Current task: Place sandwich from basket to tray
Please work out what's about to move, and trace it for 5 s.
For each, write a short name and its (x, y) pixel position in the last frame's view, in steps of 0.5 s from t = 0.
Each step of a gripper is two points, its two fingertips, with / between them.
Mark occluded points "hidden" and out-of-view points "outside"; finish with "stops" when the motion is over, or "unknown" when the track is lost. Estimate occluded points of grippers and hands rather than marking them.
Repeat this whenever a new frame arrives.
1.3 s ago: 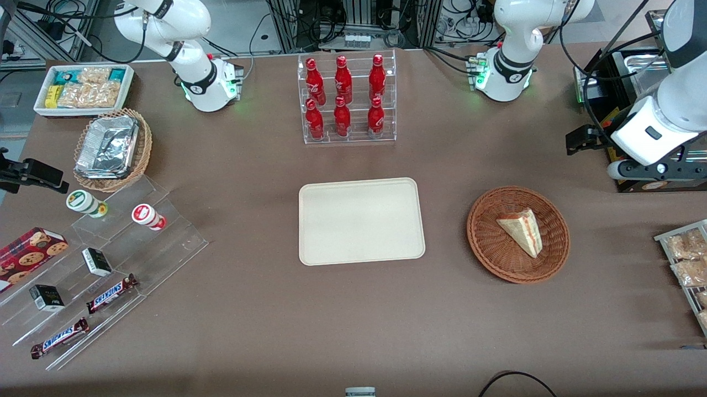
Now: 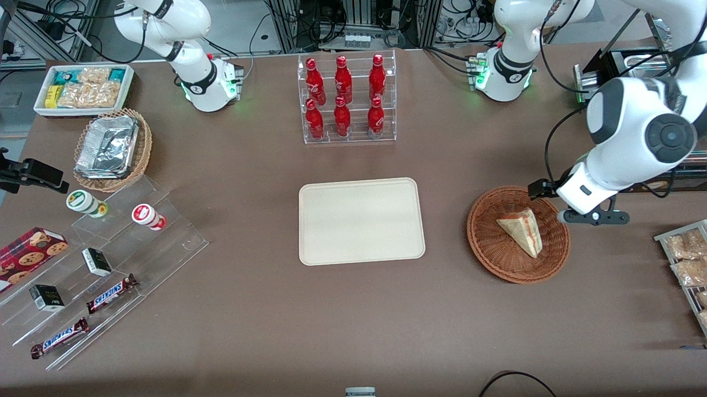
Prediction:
triangular sandwich: (523, 230) (523, 230) (523, 230) (523, 230) (523, 230) (523, 231) (514, 230) (474, 228) (415, 230) (380, 228) (367, 224)
gripper: (534, 197)/(571, 198) (528, 210)/(561, 203) (524, 223)/(547, 204) (518, 225)/(540, 206) (513, 227)/(534, 208) (518, 224)/(526, 217) (520, 218)/(524, 215) (476, 211)/(481, 209) (413, 211)/(417, 209) (372, 211)/(377, 209) (361, 205)/(365, 203)

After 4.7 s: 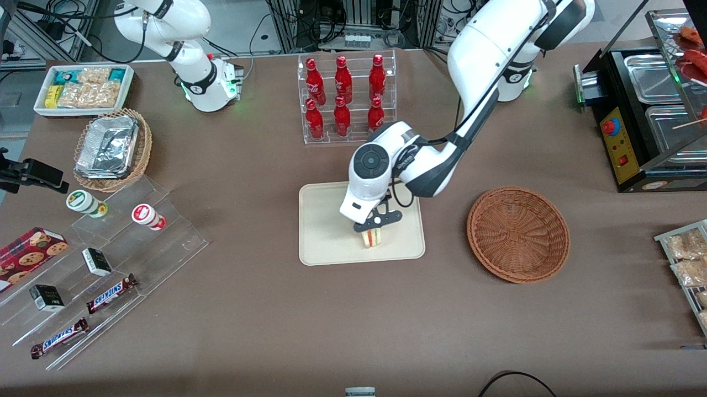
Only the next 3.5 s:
gripper: (365, 208)/(370, 207) (361, 207)/(366, 206) (359, 210)/(369, 206) (348, 209)/(378, 198) (390, 209)/(424, 199) (450, 215)/(487, 208) (521, 177)/(564, 177) (580, 145)/(626, 148)

